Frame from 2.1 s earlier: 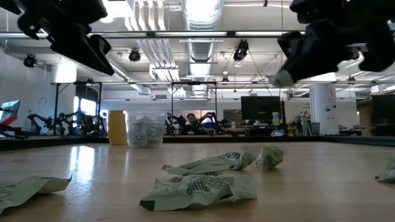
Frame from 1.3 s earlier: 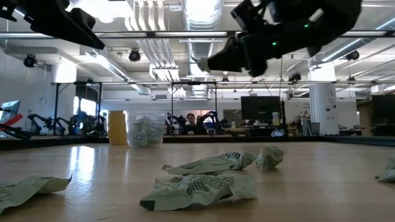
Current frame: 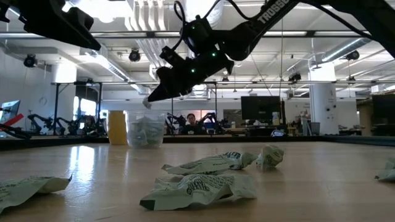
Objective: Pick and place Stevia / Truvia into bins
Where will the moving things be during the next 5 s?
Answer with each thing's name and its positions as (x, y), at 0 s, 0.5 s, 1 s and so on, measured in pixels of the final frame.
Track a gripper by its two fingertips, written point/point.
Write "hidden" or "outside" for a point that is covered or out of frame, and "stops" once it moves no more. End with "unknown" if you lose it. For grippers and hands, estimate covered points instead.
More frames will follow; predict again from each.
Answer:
green sweetener packet: (147, 103) (141, 119) (138, 126) stops
robot's left gripper: (100, 47)/(91, 45) (99, 53)/(90, 51) (56, 77)/(36, 67) outside outside outside outside outside outside (29, 131)/(27, 131) (147, 101)/(147, 102)
robot's right gripper: (148, 101)/(150, 100) (159, 99)/(161, 98) (209, 68)/(205, 71) (253, 69)/(248, 72) (263, 60)/(259, 62) stops

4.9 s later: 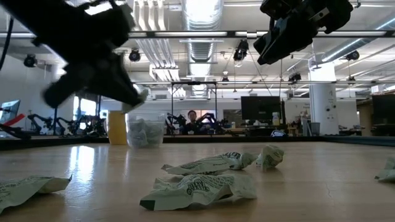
green sweetener packet: (136, 100) (140, 100) (143, 101) (147, 110) (151, 126) stops
green sweetener packet: (388, 171) (388, 171) (388, 171) (388, 171) (388, 171) (388, 171) (388, 171) (388, 171) (389, 171) (385, 166) (327, 141)
robot's left gripper: (137, 101)/(137, 101) (153, 85)/(153, 85) (143, 104)/(143, 104) (148, 103)/(148, 105) (147, 87)/(147, 92) (143, 76)/(142, 79) (141, 78)/(140, 80) stops
robot's right gripper: (263, 61)/(260, 63) (264, 61)/(260, 64) (264, 61)/(260, 63) (264, 62)/(260, 64) (272, 82)/(268, 84) (323, 91)/(316, 95) (361, 102)/(350, 105) outside/(376, 153) outside/(393, 171) outside (352, 160)/(352, 160)

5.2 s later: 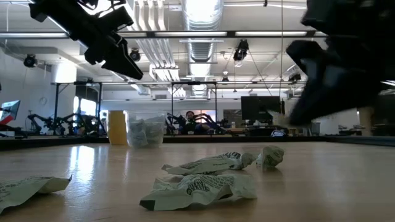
green sweetener packet: (286, 120) (238, 98) (190, 75) (163, 80) (152, 93) (149, 106) (146, 119) stops
robot's left gripper: (141, 75)/(141, 78) (125, 64)/(123, 64) (110, 58)/(106, 57) (110, 58)/(105, 57) (107, 62)/(102, 61) (108, 62)/(103, 61) (96, 69)/(85, 65) outside outside outside outside
robot's right gripper: (293, 124)/(293, 124) (213, 87)/(213, 87) (183, 74)/(183, 74) (172, 72)/(172, 72) (151, 98)/(151, 98) (150, 101)/(151, 101) (166, 76)/(166, 76) (203, 34)/(198, 38) (213, 49)/(207, 52) (222, 42)/(215, 44) (225, 43)/(218, 45)

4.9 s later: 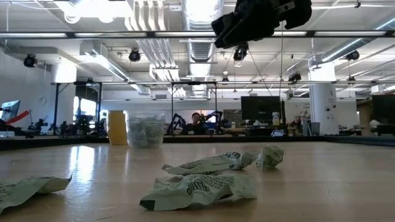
green sweetener packet: hidden hidden hidden hidden hidden hidden hidden hidden (138, 80) (147, 87) (148, 110)
robot's left gripper: outside outside outside outside outside outside outside (91, 93)/(91, 94) (137, 79)/(137, 80) (148, 89)/(148, 89) (148, 97)/(148, 98)
robot's right gripper: (224, 42)/(217, 44) (226, 42)/(220, 44) (226, 42)/(220, 44) (227, 43)/(221, 45) (226, 44)/(221, 46) (227, 44)/(222, 45) (227, 44)/(221, 46) (227, 44)/(221, 46) (229, 46)/(224, 48) (233, 50)/(228, 52) (234, 51)/(229, 53)

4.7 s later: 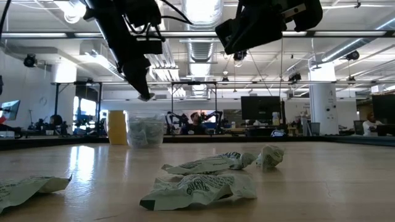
green sweetener packet: (146, 97) (150, 118) stops
green sweetener packet: (270, 157) (270, 157) (270, 157) (270, 157) (275, 161) (278, 163) (254, 133) (219, 95) (177, 67) (157, 82) (145, 99)
robot's left gripper: (147, 97)/(147, 97) (147, 96)/(148, 98) (148, 95)/(148, 95) (137, 93)/(136, 93) (130, 84)/(129, 83) (137, 70)/(136, 68) (142, 57)/(141, 53) (138, 53)/(134, 48) (106, 73)/(95, 67) (89, 97)/(73, 93) (72, 97)/(49, 93)
robot's right gripper: (234, 50)/(228, 52) (234, 50)/(229, 53) (283, 94)/(272, 98) (272, 142)/(261, 142) (282, 156)/(272, 156) (284, 168)/(275, 167) (279, 165)/(279, 165) (210, 91)/(210, 91) (175, 61)/(175, 61) (151, 80)/(151, 80) (142, 97)/(143, 97)

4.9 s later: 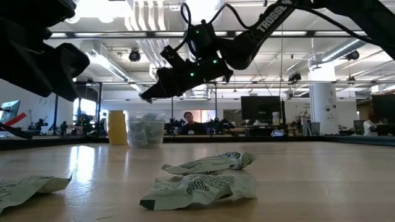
green sweetener packet: (146, 98) (142, 105) (139, 112) (136, 118) stops
green sweetener packet: (28, 191) (28, 191) (28, 191) (28, 191) (25, 191) (22, 190) (56, 158) (115, 105) (148, 86) (150, 106) (152, 117)
robot's left gripper: (74, 98)/(53, 93) (75, 92)/(52, 86) (64, 127)/(21, 126) (70, 124)/outside (64, 180)/outside (58, 194)/outside (57, 176)/(43, 179) (148, 86)/(147, 87) (153, 82)/(153, 83) (152, 102)/(152, 102) (151, 99)/(153, 103)
robot's right gripper: (142, 96)/(142, 96) (146, 96)/(149, 95) (193, 72)/(189, 73) (256, 76)/(248, 79) (281, 62)/(274, 66) (282, 60)/(275, 63) stops

